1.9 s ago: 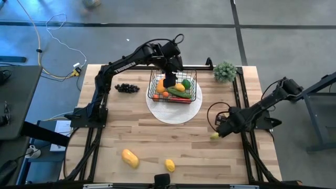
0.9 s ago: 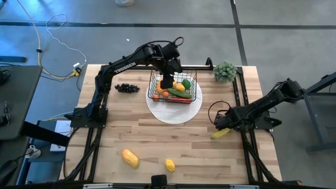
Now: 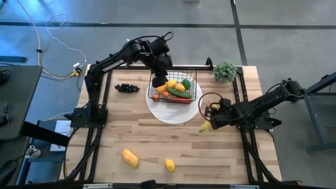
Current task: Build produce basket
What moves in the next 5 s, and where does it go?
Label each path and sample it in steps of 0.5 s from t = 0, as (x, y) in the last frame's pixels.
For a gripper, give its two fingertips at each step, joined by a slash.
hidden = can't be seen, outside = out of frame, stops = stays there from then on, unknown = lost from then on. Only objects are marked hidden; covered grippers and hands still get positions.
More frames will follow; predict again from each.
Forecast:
yellow banana: (211, 119) (206, 100) (201, 79) (192, 76) (186, 76) (185, 77) (181, 79) (174, 82) stops
robot's left gripper: (167, 76)/(167, 81) (163, 79)/(163, 84) (160, 77)/(160, 83) (160, 77)/(160, 83) (160, 77)/(160, 83) (160, 77)/(160, 83) (160, 77)/(160, 82) (153, 75)/(154, 80) (143, 73)/(144, 78) (133, 82)/(134, 88) (125, 89)/(126, 94)
robot's right gripper: (210, 112)/(214, 113) (207, 94)/(210, 94) (201, 71)/(205, 71) (189, 67)/(193, 66) (186, 69)/(190, 69) (185, 71)/(189, 71) (183, 71)/(188, 72) (187, 71)/(193, 70) (185, 65)/(192, 64) (184, 62)/(191, 61) (184, 58)/(191, 56)

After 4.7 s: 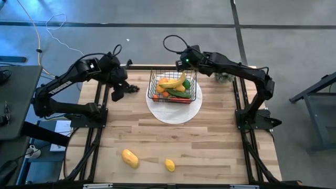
dark grape bunch: (127, 88) (127, 88) (127, 88) (127, 88) (127, 88) (127, 88) (127, 88) (127, 89) (127, 88) (127, 83) (134, 74)
robot's left gripper: (128, 85)/(129, 90) (121, 88)/(122, 93) (122, 88)/(123, 93) (120, 86)/(123, 93) (126, 90)/(127, 96) (127, 84)/(128, 91) (126, 86)/(127, 92) (127, 89)/(127, 94) (127, 92)/(127, 93) (126, 86)/(127, 86) (131, 70)/(131, 71)
robot's right gripper: (184, 60)/(191, 59) (185, 56)/(192, 54) (186, 56)/(192, 53) (190, 56)/(196, 51) (195, 52)/(200, 47) stops

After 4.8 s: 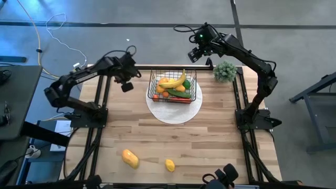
dark grape bunch: (128, 77) (141, 70) (153, 75) (162, 87) (164, 89) (168, 93) stops
robot's left gripper: (127, 78)/(127, 79) (139, 65)/(139, 65) (157, 73)/(156, 74) (162, 77)/(160, 79) (162, 82)/(159, 85) (163, 80)/(160, 84) (155, 79)/(155, 83) (141, 78)/(142, 82) (138, 78)/(139, 83) (134, 83)/(136, 87) (132, 93)/(133, 97)
robot's right gripper: (194, 52)/(200, 48) (195, 53)/(201, 50) (196, 54)/(202, 51) (196, 55)/(202, 51) (198, 57)/(204, 54) (197, 59)/(203, 55) (191, 72)/(196, 69) (183, 92)/(189, 89) (183, 111)/(188, 107) (183, 117)/(188, 111) (184, 125)/(189, 117)

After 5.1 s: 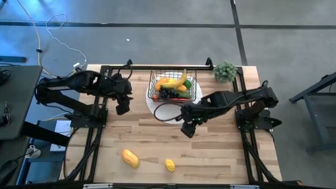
robot's left gripper: (132, 94)/(133, 98) (127, 113)/(127, 117) (119, 128)/(118, 132) (113, 135)/(112, 140) (111, 134)/(110, 139) (111, 134)/(110, 139) (111, 134)/(110, 139) (111, 134)/(110, 139) (111, 134)/(110, 139) (111, 129)/(109, 137) (113, 115)/(114, 125)
robot's right gripper: (184, 127)/(189, 119) (182, 138)/(188, 126) (174, 135)/(182, 124) (165, 147)/(175, 139) (164, 161)/(174, 154) (164, 168)/(174, 160) (164, 171)/(173, 163) (167, 169)/(171, 166) (163, 149)/(166, 146) (163, 117)/(165, 114) (178, 94)/(181, 92)

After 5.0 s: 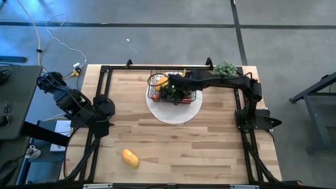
robot's left gripper: (113, 115)/(114, 125) (115, 111)/(117, 120) (115, 109)/(117, 119) (117, 109)/(118, 119) (118, 116)/(117, 126) (119, 126)/(115, 137) (122, 139)/(113, 152) (126, 146)/(117, 160) (132, 152)/(123, 165) (136, 154)/(127, 164) (134, 152)/(125, 161)
robot's right gripper: (178, 94)/(181, 92) (186, 87)/(189, 85) (185, 88)/(190, 85) (184, 87)/(190, 83) (181, 87)/(188, 82) (184, 100)/(191, 94) (184, 114)/(192, 110) (186, 127)/(195, 124) (185, 132)/(194, 129) stops

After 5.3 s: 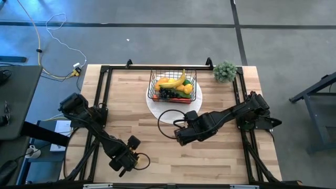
yellow-orange mango: (131, 158) (134, 151) (143, 136) (150, 101) (156, 77) (161, 72) (162, 73) (164, 74) (167, 77) stops
robot's left gripper: (133, 150)/(126, 159) (132, 149)/(127, 156) (143, 132)/(139, 140) (148, 101)/(148, 109) (155, 76)/(158, 83) (160, 71)/(163, 77) (159, 69)/(163, 76) (159, 71)/(164, 79) (155, 68)/(161, 76) (151, 73)/(156, 83) (144, 89)/(148, 99)
robot's right gripper: (184, 132)/(193, 129) (184, 128)/(193, 126) (183, 112)/(192, 110) (179, 89)/(187, 86) (180, 77)/(188, 73) (186, 66)/(194, 64) (189, 63)/(197, 60) (189, 64)/(197, 61) (190, 64)/(198, 62) (184, 70)/(192, 67) (175, 83)/(182, 79)

